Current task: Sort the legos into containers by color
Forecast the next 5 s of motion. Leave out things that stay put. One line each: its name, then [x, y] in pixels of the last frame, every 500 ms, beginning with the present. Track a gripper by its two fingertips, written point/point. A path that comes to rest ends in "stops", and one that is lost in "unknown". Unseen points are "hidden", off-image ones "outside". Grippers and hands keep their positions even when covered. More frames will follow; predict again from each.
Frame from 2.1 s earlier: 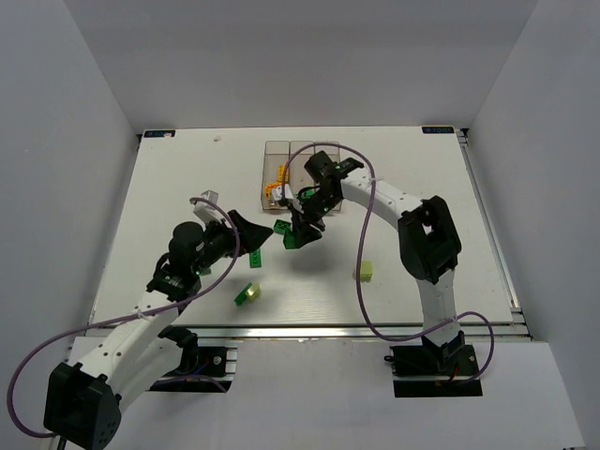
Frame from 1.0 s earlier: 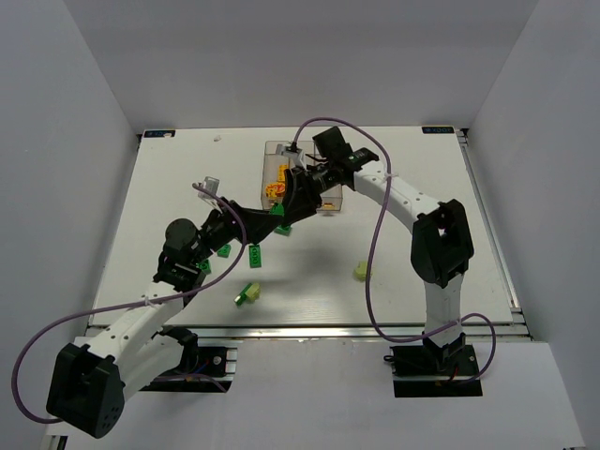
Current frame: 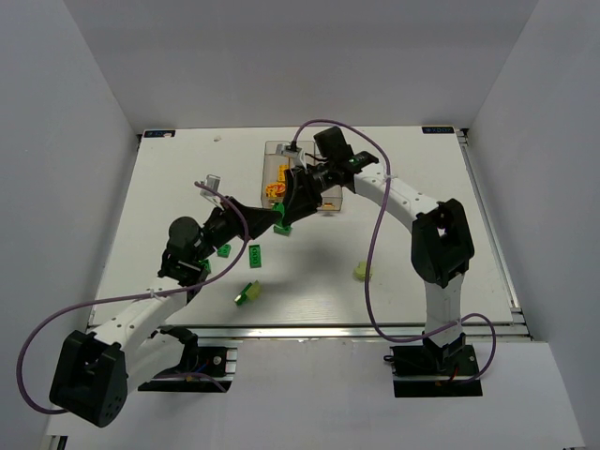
small green brick: [277, 210] [269, 202] [261, 197] [259, 195] [266, 191] [279, 174] hidden [296, 187] [298, 188] [298, 188] hidden
small green brick: [282, 210] hidden hidden hidden hidden [301, 177] [301, 177] [301, 177] [300, 175] [300, 174] hidden
robot's left gripper: [277, 212]/[281, 213] [276, 212]/[281, 214] [260, 200]/[266, 201] [255, 200]/[261, 200] [262, 197]/[269, 194] [274, 178]/[282, 174] [289, 171]/[298, 168] [291, 175]/[309, 170] [278, 173]/[305, 168] [227, 208]/[256, 196] [205, 249]/[230, 230]
robot's right gripper: [281, 222]/[277, 220] [284, 228]/[280, 225] [295, 219]/[296, 214] [306, 168]/[313, 160] [304, 177]/[314, 165] [319, 167]/[320, 166] [343, 188]/[343, 188] [342, 193]/[342, 193] [334, 226]/[333, 200] [305, 262]/[295, 235] [278, 245]/[282, 222]

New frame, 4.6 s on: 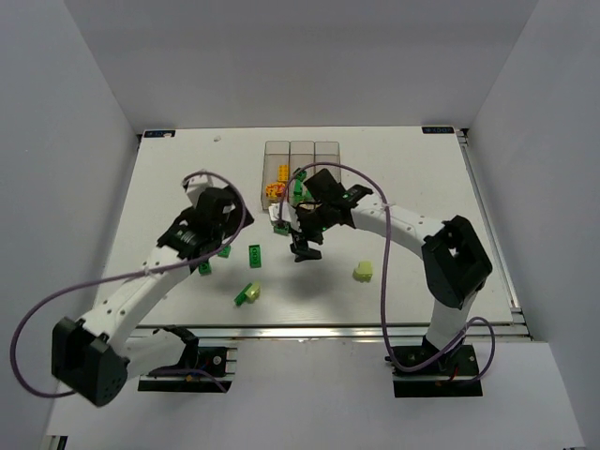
medium green brick: [282, 227] hidden hidden [282, 227] [279, 226] [271, 212] [276, 197] [291, 192] [304, 188] stops
robot's left gripper: [217, 226]/[245, 212] [205, 251]/[229, 231] [202, 255]/[225, 234] [201, 259]/[223, 237] [201, 262]/[222, 239] [203, 265]/[224, 242] [206, 265]/[224, 241] [209, 265]/[226, 241] [213, 263]/[228, 242] [210, 270]/[219, 253] [200, 279]/[211, 255]
robot's right gripper: [295, 260]/[290, 233] [276, 241]/[281, 221] [277, 233]/[284, 217] [281, 230]/[288, 215] [280, 232]/[284, 224] [274, 230]/[276, 221] [287, 181]/[293, 174] [298, 186]/[305, 180] [296, 191]/[310, 176] [303, 189]/[308, 172] [308, 210]/[311, 196]

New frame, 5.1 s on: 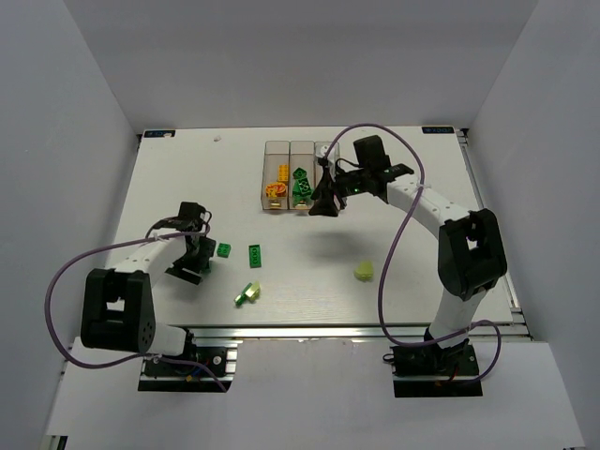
small green brick: [203, 267] [205, 267] [211, 256] [237, 223] [277, 194] [301, 175] [301, 167] [297, 172] stops
robot's left gripper: [199, 280]/[209, 257] [200, 272]/[207, 256] [200, 265]/[205, 255] [225, 226]/[231, 217] [282, 192]/[289, 187] [294, 176]/[302, 172] [296, 163]/[305, 159] [293, 159]/[307, 152] [280, 162]/[296, 156] [211, 211]/[236, 196] [179, 236]/[204, 216]
robot's right gripper: [309, 212]/[311, 198] [308, 209]/[311, 195] [309, 209]/[311, 194] [309, 198]/[310, 194] [314, 196]/[314, 195] [319, 198]/[319, 197] [319, 197]/[320, 196] [320, 200]/[322, 196] [324, 236]/[320, 208] [291, 269]/[280, 243] [246, 268]/[256, 247]

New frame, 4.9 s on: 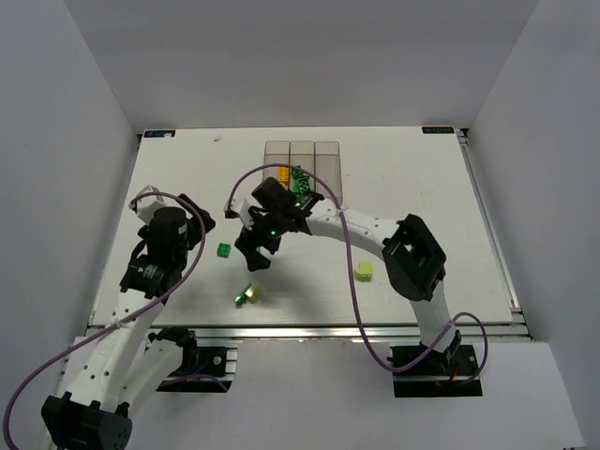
long green brick: hidden [255, 256] [255, 256] [255, 256] [256, 256] [262, 258] [268, 258] [283, 221] [300, 174] [302, 171] [306, 166]
robot's left gripper: [180, 232]/[205, 212] [165, 249]/[189, 226] [159, 256]/[183, 233] [154, 261]/[178, 237] [156, 264]/[179, 240] [157, 264]/[178, 239] [163, 262]/[184, 238] [188, 254]/[203, 237] [202, 251]/[217, 232] [212, 250]/[225, 228] [216, 253]/[228, 229]
robot's right gripper: [249, 269]/[257, 246] [236, 261]/[256, 247] [239, 248]/[264, 237] [242, 247]/[266, 238] [250, 251]/[270, 242] [258, 256]/[273, 250] [262, 258]/[271, 252] [267, 226]/[273, 218] [301, 162]/[309, 157] [295, 166]/[303, 162] [292, 161]/[310, 150]

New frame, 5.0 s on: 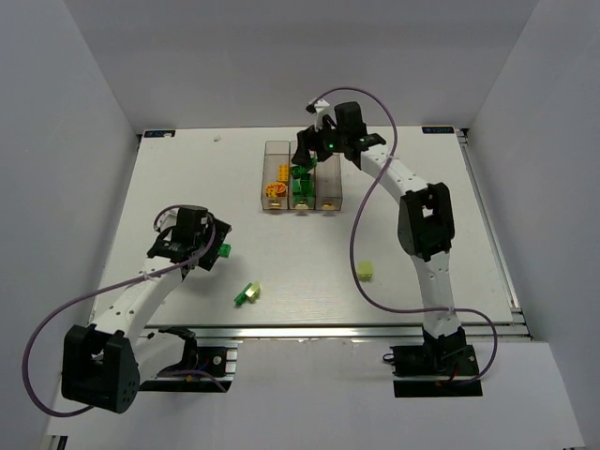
small green brick: [223, 250] [223, 250] [223, 250] [225, 249] [237, 225] [277, 195] [295, 170] [299, 171] [300, 175] [298, 183] [298, 183]
robot's left gripper: [216, 253]/[228, 229] [218, 259]/[230, 237] [217, 259]/[228, 242] [219, 251]/[225, 242] [232, 226]/[239, 217] [275, 192]/[283, 186] [292, 169]/[300, 165] [296, 166]/[306, 161] [293, 168]/[306, 161] [254, 183]/[261, 179] [207, 237]/[227, 224]
robot's right gripper: [292, 161]/[309, 149] [300, 178]/[301, 172] [304, 195]/[305, 190] [305, 198]/[306, 193] [308, 193]/[308, 193] [315, 196]/[315, 196] [329, 192]/[329, 192] [333, 191]/[333, 191] [330, 204]/[335, 190] [324, 252]/[319, 231] [285, 282]/[272, 265]

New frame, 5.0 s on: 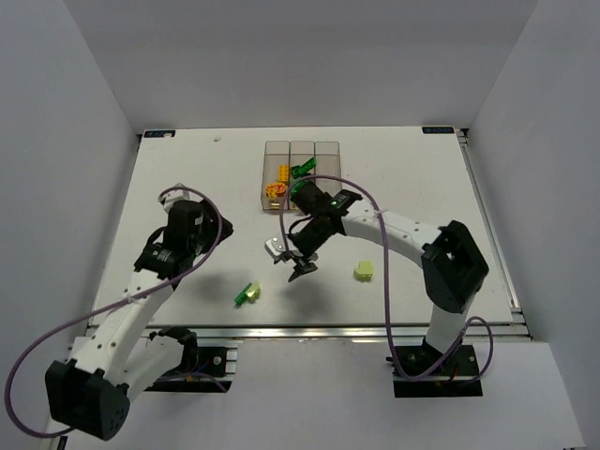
flat green plate: [244, 294] [244, 294] [244, 294] [243, 295] [247, 295] [269, 281] [287, 266] [289, 258] [285, 251] [281, 257] [279, 257]
lime green brick: [253, 292] [253, 292] [253, 292] [253, 293] [256, 294] [278, 281] [297, 267] [299, 260] [295, 254] [290, 261] [289, 260]
robot's left gripper: [209, 237]/[230, 223] [190, 259]/[210, 243] [184, 270]/[203, 252] [186, 272]/[204, 253] [199, 271]/[215, 254] [233, 258]/[246, 247] [271, 252]/[277, 249] [276, 258]/[280, 257] [276, 262]/[282, 260] stops
robot's right gripper: [288, 281]/[275, 264] [265, 304]/[250, 282] [257, 300]/[242, 280] [257, 301]/[245, 285] [257, 299]/[249, 289] [289, 274]/[282, 262] [299, 272]/[293, 260] [301, 265]/[295, 253] [296, 260]/[290, 247] [293, 263]/[286, 251] [292, 263]/[285, 251]

